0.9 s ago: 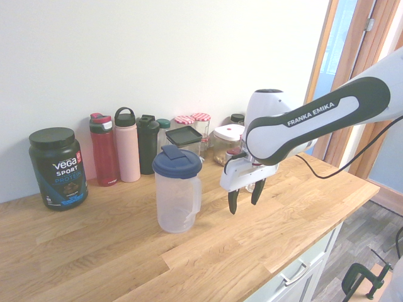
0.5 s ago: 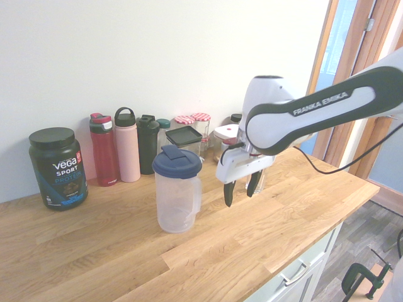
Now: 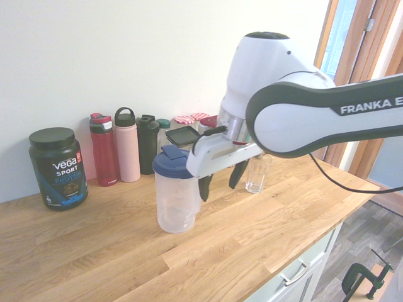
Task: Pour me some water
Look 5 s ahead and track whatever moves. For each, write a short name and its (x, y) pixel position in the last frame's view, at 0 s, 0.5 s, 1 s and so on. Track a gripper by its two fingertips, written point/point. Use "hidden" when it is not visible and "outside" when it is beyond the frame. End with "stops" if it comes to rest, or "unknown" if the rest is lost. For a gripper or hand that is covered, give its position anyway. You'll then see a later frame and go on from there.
clear pitcher with blue lid: (178, 190) (178, 190) (178, 190) (178, 189) (185, 180) (232, 175) (294, 170) (314, 162) (306, 150) (310, 139) (319, 136)
robot gripper with black fingers: (205, 201)/(232, 188) (180, 204)/(207, 191) (183, 201)/(203, 192) (187, 198)/(200, 190) (198, 189)/(209, 182) (249, 180)/(257, 175) (315, 171)/(320, 168) (333, 157)/(335, 154) (319, 139)/(319, 136) (319, 124)/(318, 121) (327, 120)/(326, 116)

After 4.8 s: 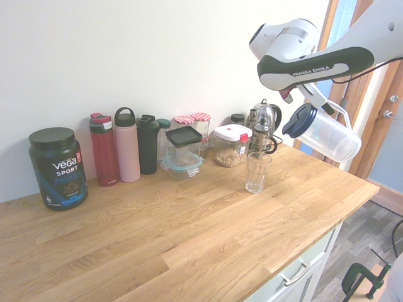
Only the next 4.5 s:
clear pitcher with blue lid: (324, 131) (310, 143) (302, 149) (300, 145) (264, 154) (192, 173) (168, 190) (170, 192) stops
robot gripper with black fingers: (332, 115)/(331, 111) (319, 127)/(318, 124) (312, 134)/(312, 131) (319, 130)/(318, 127) (288, 143)/(288, 140) (215, 173)/(219, 170) (189, 195)/(194, 190) (190, 197)/(197, 191) (193, 195)/(204, 186) (195, 194)/(208, 184)

